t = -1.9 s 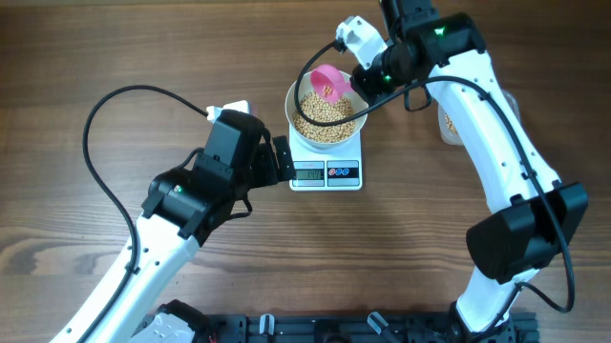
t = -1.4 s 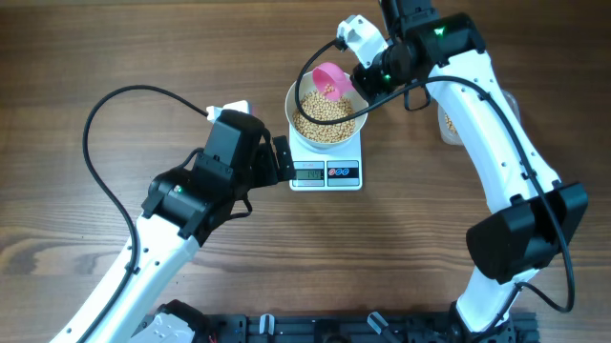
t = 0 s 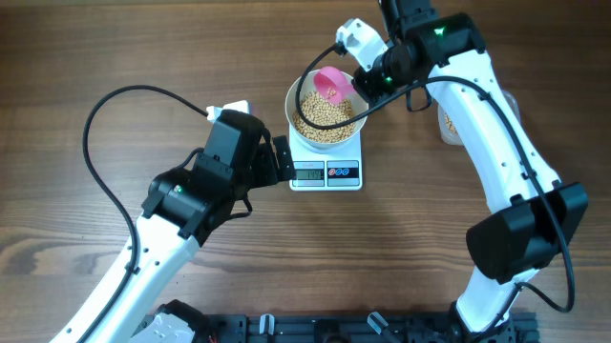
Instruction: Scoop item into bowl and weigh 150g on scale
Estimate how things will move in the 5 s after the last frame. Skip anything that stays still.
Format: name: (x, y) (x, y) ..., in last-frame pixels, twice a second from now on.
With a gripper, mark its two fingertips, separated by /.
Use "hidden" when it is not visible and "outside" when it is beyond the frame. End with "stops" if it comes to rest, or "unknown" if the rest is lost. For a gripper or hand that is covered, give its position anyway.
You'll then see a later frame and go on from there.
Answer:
pink plastic scoop: (343, 87) (336, 83) (339, 84) (340, 86) (344, 82) (347, 79) (388, 69) (472, 80) (501, 105) (494, 122) (490, 129)
robot's right gripper: (358, 87)/(358, 86) (350, 83)/(350, 83) (353, 87)/(353, 87) (353, 86)/(354, 86) (365, 82)/(365, 82) (364, 81)/(364, 81) (382, 65)/(382, 65) (514, 88)/(514, 88) (512, 108)/(513, 108) (489, 105)/(517, 141) (519, 141)/(562, 176)

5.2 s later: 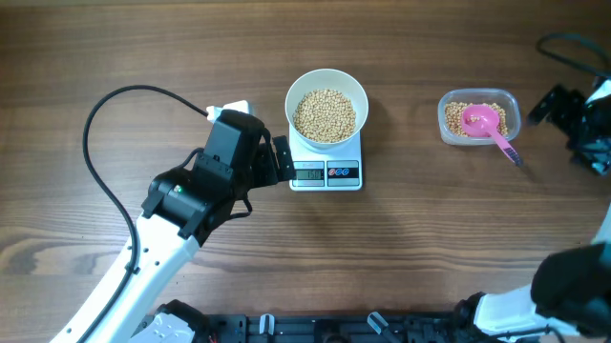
robot's right gripper: (532, 117)/(574, 153) (526, 62)/(576, 84) (503, 78)/(557, 88) (502, 85)/(559, 93) (488, 145)/(560, 136) (461, 173)/(524, 166) (445, 172)/(506, 163) (453, 170)/(511, 167) (436, 178)/(492, 171) (437, 177)/(491, 171) (443, 175)/(499, 172)

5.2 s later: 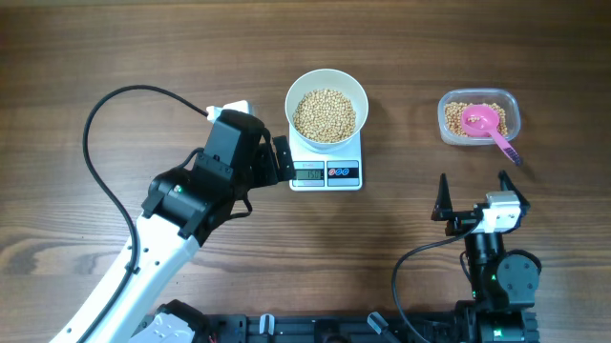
robot's left gripper: (238, 158)/(287, 150) (238, 158)/(287, 150) (238, 158)/(287, 150) (238, 158)/(287, 150) (204, 154)/(258, 146) (144, 156)/(198, 154) (146, 174)/(200, 174) (156, 183)/(206, 181) (150, 184)/(200, 180) stops

